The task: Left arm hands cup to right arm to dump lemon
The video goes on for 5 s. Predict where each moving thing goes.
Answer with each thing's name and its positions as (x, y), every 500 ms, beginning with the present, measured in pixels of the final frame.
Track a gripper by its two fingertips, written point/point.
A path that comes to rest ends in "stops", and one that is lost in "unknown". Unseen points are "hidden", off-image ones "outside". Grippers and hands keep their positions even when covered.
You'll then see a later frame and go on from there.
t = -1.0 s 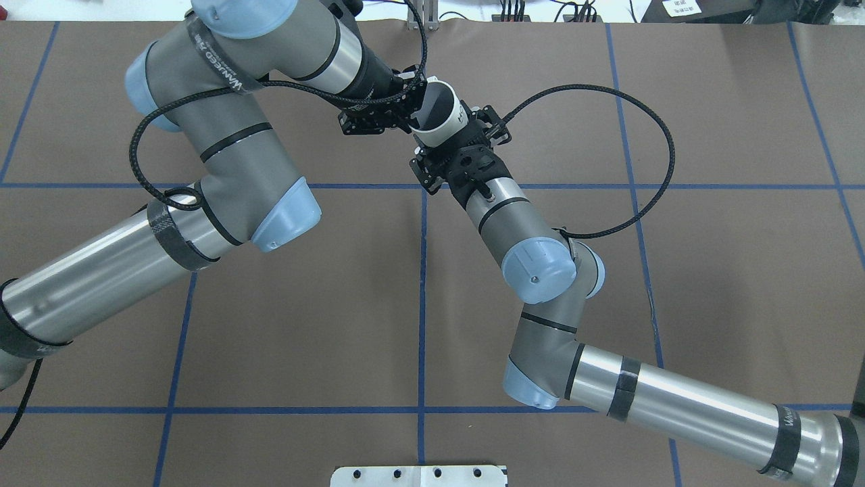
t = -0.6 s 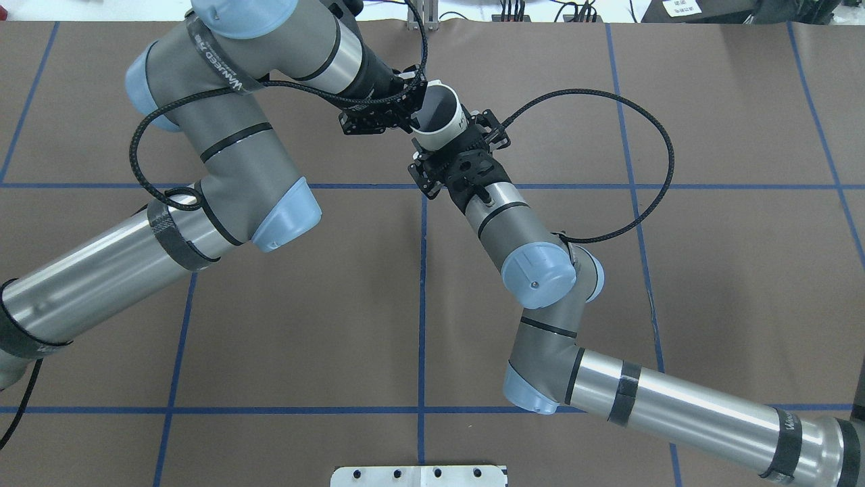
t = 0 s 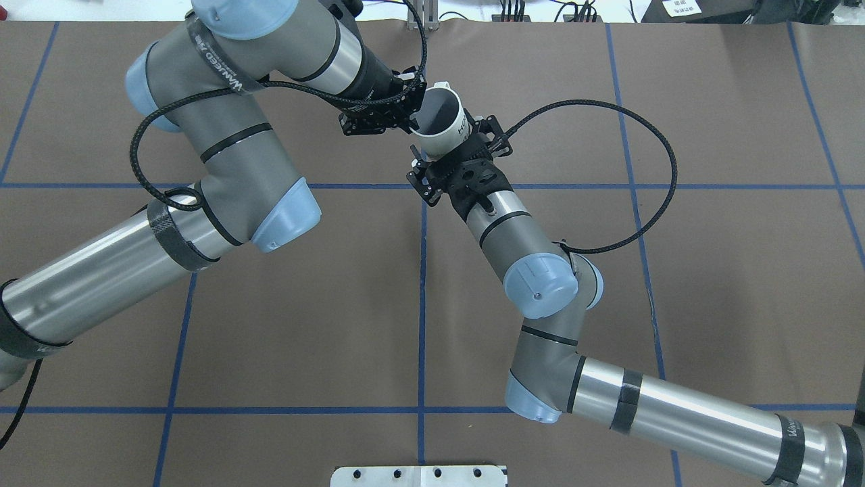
white mug: (442, 122) (442, 122) (443, 122) (443, 122) (443, 124) (430, 115) (390, 110) (325, 123) (232, 161) (139, 198) (96, 219)
robot's left gripper: (411, 126)/(415, 124) (411, 125)/(413, 124) (410, 126)/(412, 124) (410, 126)/(412, 124) (409, 126)/(412, 125) (399, 119)/(402, 118) (349, 110)/(351, 108) (270, 114)/(273, 113) (171, 140)/(174, 140) (93, 188)/(96, 188) (57, 215)/(60, 215)
robot's right gripper: (417, 149)/(462, 116) (421, 149)/(467, 117) (423, 149)/(469, 117) (426, 149)/(472, 117) (429, 160)/(477, 127) (450, 171)/(500, 138) (482, 119)/(536, 89) (523, 65)/(577, 39) (590, 33)/(644, 15) (657, 27)/(712, 11) (732, 11)/outside

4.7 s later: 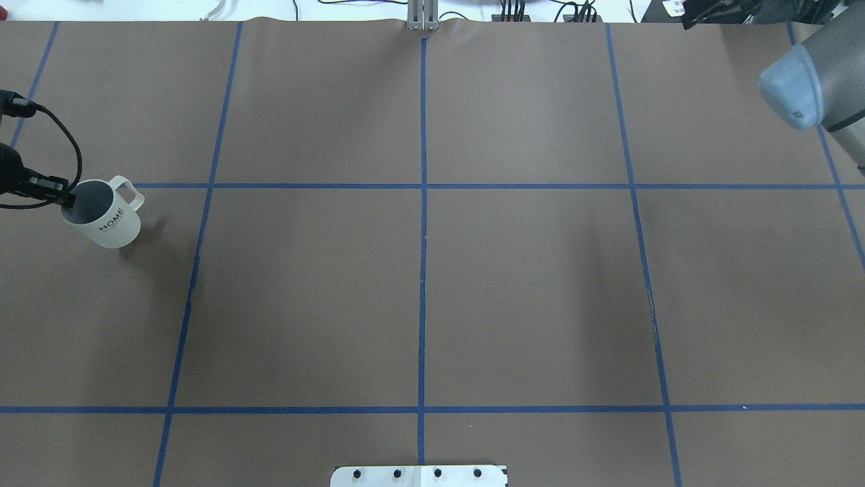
white mug: (104, 212) (91, 222) (78, 231) stops
robot's left gripper: (75, 201)/(77, 202) (53, 218)/(56, 219) (9, 201)/(44, 209) outside outside stops
robot's right gripper: (686, 24)/(740, 7) (757, 0)/outside (819, 8)/outside outside outside outside outside outside outside outside outside

